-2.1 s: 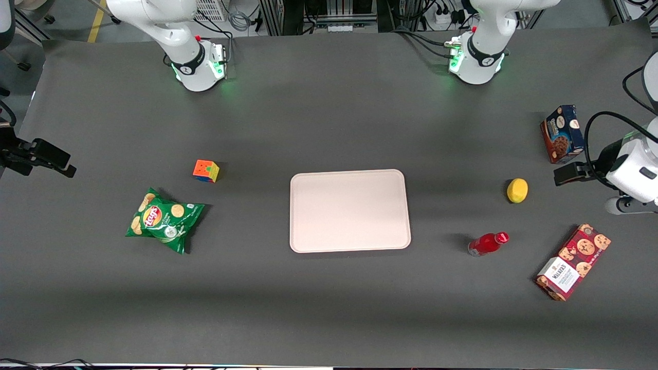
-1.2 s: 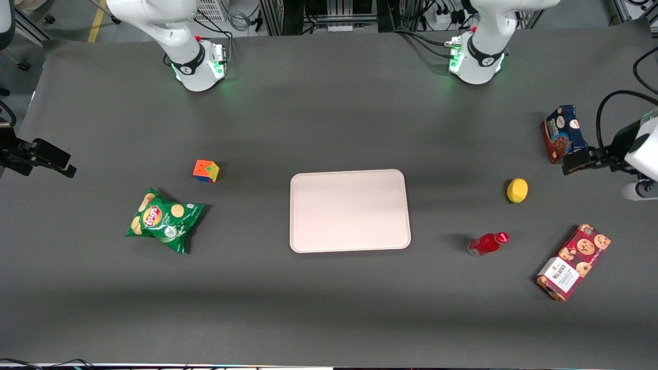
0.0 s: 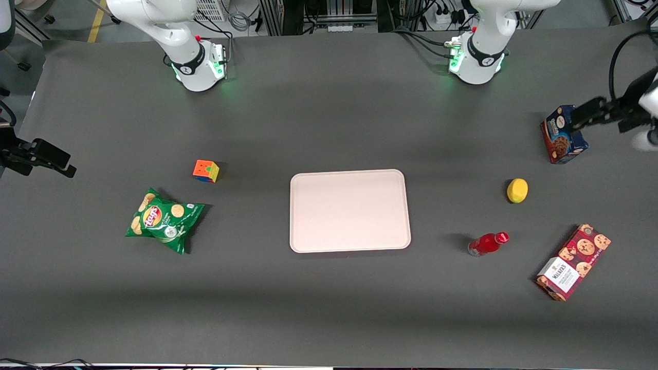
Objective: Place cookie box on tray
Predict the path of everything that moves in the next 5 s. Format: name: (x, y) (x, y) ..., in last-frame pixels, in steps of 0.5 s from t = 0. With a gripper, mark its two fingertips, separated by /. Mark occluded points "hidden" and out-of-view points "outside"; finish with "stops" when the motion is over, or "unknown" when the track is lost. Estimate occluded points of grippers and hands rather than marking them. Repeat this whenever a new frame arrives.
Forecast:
right gripper: (573, 112)/(572, 127) (574, 111)/(572, 127) (587, 111)/(584, 129) (587, 112)/(584, 131) (584, 115)/(582, 133) (581, 119)/(580, 136) (577, 117)/(575, 135) (575, 115)/(573, 132) (572, 115)/(570, 131) (567, 114)/(566, 130) (564, 112)/(563, 128)

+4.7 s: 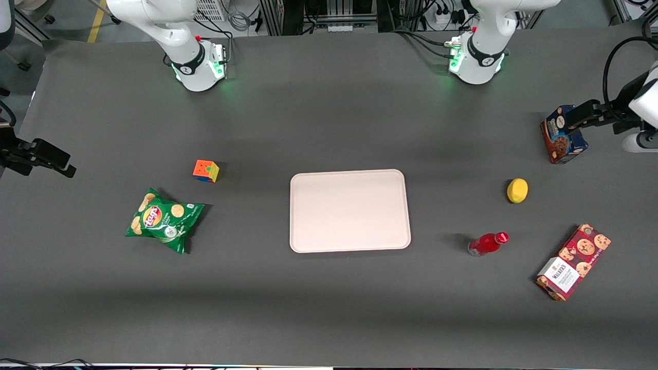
blue cookie box: (563, 134) (563, 134) (563, 134) (563, 134) (563, 134) (565, 134) (569, 135) (573, 132) (609, 116) (602, 94) (487, 133)
right gripper: (565, 113)/(564, 129) (562, 112)/(561, 127) (599, 94)/(599, 111) (603, 100)/(601, 115) (595, 108)/(593, 121) (562, 119)/(564, 130) (567, 120)/(572, 132) (570, 116)/(577, 128) (609, 96)/(614, 109) (599, 69)/(604, 85) (482, 120)/(493, 129)

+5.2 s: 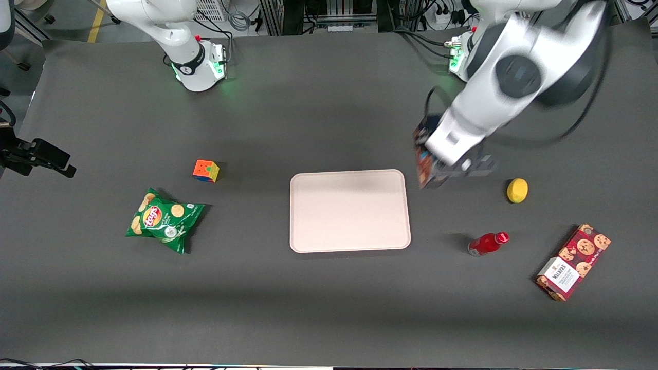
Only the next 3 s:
blue cookie box: (433, 152) (407, 202) (398, 208) stops
right gripper: (428, 144)/(441, 150) (401, 198)/(415, 200) (391, 201)/(405, 203) (407, 190)/(418, 202) (534, 103)/(539, 122) (579, 90)/(579, 110) (563, 106)/(564, 126)

